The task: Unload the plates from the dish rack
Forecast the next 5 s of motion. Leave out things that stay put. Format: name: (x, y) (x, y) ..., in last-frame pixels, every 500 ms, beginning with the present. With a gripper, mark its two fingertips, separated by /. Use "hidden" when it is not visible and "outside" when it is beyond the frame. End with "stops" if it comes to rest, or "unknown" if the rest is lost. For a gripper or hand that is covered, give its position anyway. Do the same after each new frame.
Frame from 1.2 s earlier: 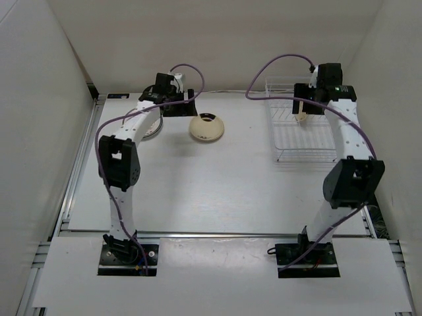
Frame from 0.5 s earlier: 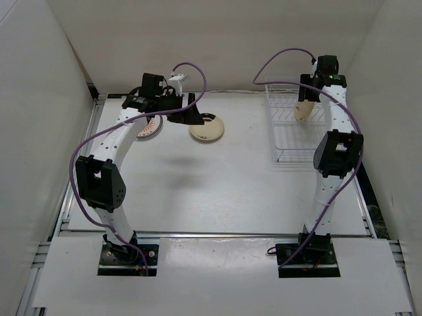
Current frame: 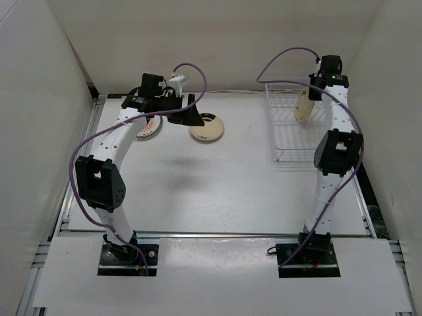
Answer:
beige patterned plate: (304, 105) (304, 105) (304, 105) (304, 105) (304, 105) (312, 96) (282, 109) (236, 135) (219, 141) (215, 139) (209, 122)
robot's left gripper: (191, 121)/(204, 124) (190, 123)/(204, 125) (190, 123)/(204, 125) (190, 124)/(204, 126) (190, 126)/(204, 127) (190, 126)/(204, 128) (190, 127)/(203, 129) (198, 135)/(203, 136) (199, 139)/(203, 138) (199, 139)/(199, 139) (194, 124)/(194, 123)
robot's right gripper: (313, 99)/(315, 99) (307, 100)/(313, 100) (303, 91)/(321, 93) (308, 94)/(326, 96) (316, 99)/(316, 99) (320, 94)/(320, 94) (325, 77)/(325, 77) (249, 129)/(249, 129) (229, 133)/(229, 133) (223, 130)/(232, 130) (261, 111)/(281, 108)

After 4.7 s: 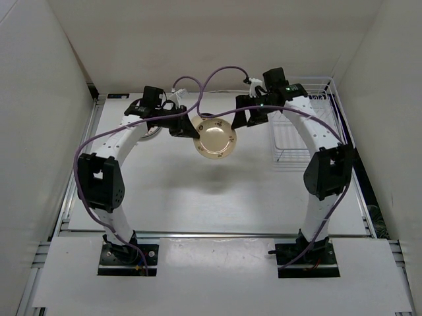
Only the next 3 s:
beige patterned plate: (215, 138) (206, 113) (207, 114) (205, 122) (206, 125) stops
robot's left gripper: (198, 136)/(199, 136) (192, 117)/(192, 117) (194, 118)/(194, 118) (190, 125)/(192, 124) (187, 130)/(200, 124) (164, 106)/(182, 105) (98, 142)/(121, 135)
robot's right gripper: (233, 127)/(247, 125) (268, 119)/(289, 115) (269, 143)/(289, 139) (268, 143)/(288, 139) (267, 143)/(288, 139) (286, 135)/(311, 133) (313, 151)/(341, 153)

